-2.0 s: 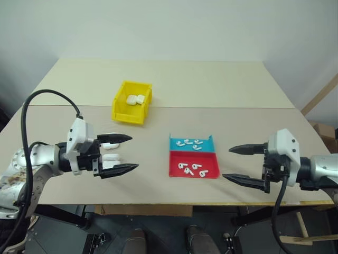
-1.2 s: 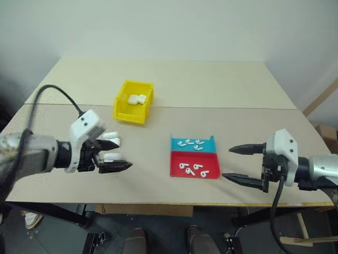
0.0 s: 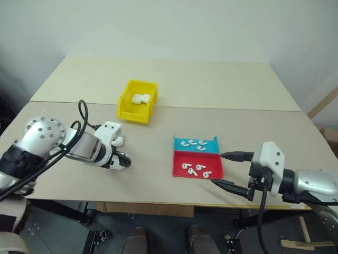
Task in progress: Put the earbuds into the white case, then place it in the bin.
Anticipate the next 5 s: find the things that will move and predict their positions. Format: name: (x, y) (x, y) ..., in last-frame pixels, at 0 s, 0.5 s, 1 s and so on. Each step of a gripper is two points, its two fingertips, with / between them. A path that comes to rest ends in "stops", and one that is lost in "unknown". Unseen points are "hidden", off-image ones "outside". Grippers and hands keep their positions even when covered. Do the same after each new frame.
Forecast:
white earbud charging case: (117, 161) (118, 161) (118, 161) (119, 159) (119, 147) (142, 128) (154, 155) (154, 159) (153, 162) (152, 160) (153, 150)
white earbud: (206, 174) (206, 174) (206, 174) (206, 174) (206, 174) (206, 174) (206, 174) (206, 174) hidden hidden (195, 154)
left gripper: (122, 156)/(130, 162) (122, 158)/(129, 165) (122, 160)/(128, 167) (122, 159)/(128, 167) (118, 148)/(129, 156) (140, 125)/(153, 141) (155, 145)/(161, 172) (155, 148)/(160, 176) (155, 151)/(160, 179) (153, 149)/(159, 177) (154, 141)/(160, 167)
right gripper: (220, 156)/(210, 180) (218, 157)/(208, 181) (217, 158)/(207, 182) (216, 161)/(205, 185) (215, 162)/(205, 186) (218, 144)/(215, 170) (208, 170)/(205, 180) (204, 172)/(203, 181) (205, 172)/(204, 178) (205, 169)/(203, 174) (195, 152)/(193, 157)

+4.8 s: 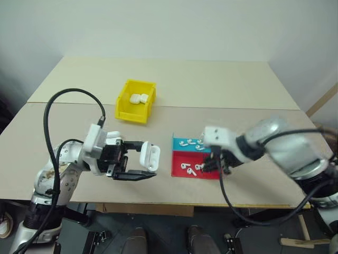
white earbud charging case: (150, 157) (157, 140) (165, 123) (166, 123) (165, 121) (163, 118) (162, 120) (160, 124) (158, 125) (158, 126) (159, 121)
white earbud: (203, 166) (182, 135) (162, 105) (167, 109) (169, 112) (168, 112) (167, 115) (165, 118) (163, 120) (162, 120) (164, 116)
left gripper: (151, 146)/(157, 174) (158, 133)/(165, 157) (165, 120)/(174, 139) (166, 120)/(176, 140) (165, 118)/(175, 138) (163, 115)/(173, 135) (162, 117)/(173, 138) (160, 120)/(171, 141) (158, 122)/(169, 143) (158, 122)/(168, 143) (159, 118)/(170, 139)
right gripper: (203, 165)/(202, 169) (182, 133)/(179, 138) (161, 102)/(157, 107) (166, 105)/(162, 111) (170, 108)/(164, 118) (182, 106)/(175, 122) (191, 126)/(188, 135) (196, 138)/(195, 145) (195, 139)/(194, 145) (196, 139)/(195, 144) (199, 118)/(197, 122)

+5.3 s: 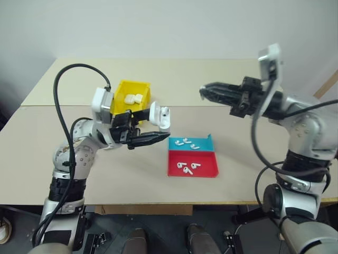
white earbud charging case: (160, 116) (165, 113) (164, 115) (165, 116) (165, 115) (165, 114) (168, 116) (171, 118) (168, 111) (151, 101) (142, 105)
white earbud: (165, 111) hidden hidden hidden (168, 110) (169, 109) (173, 111) (175, 115) hidden hidden hidden
white earbud: (203, 92) (165, 101) (162, 110) (164, 113) (166, 116) (169, 117) (173, 119) (175, 122) hidden hidden hidden
left gripper: (160, 113)/(171, 134) (164, 111)/(175, 131) (164, 113)/(175, 132) (165, 113)/(174, 132) (165, 113)/(174, 132) (165, 112)/(174, 131) (168, 113)/(177, 133) (171, 115)/(177, 134) (168, 107)/(175, 125) (147, 93)/(158, 102) (134, 89)/(147, 92)
right gripper: (202, 87)/(199, 91) (165, 96)/(162, 101) (162, 106)/(159, 112) (164, 109)/(161, 115) (168, 113)/(165, 121) (176, 110)/(172, 121) (171, 86)/(170, 89) (158, 101)/(157, 104) (182, 84)/(181, 87) (193, 95)/(192, 97) (193, 105)/(192, 107)

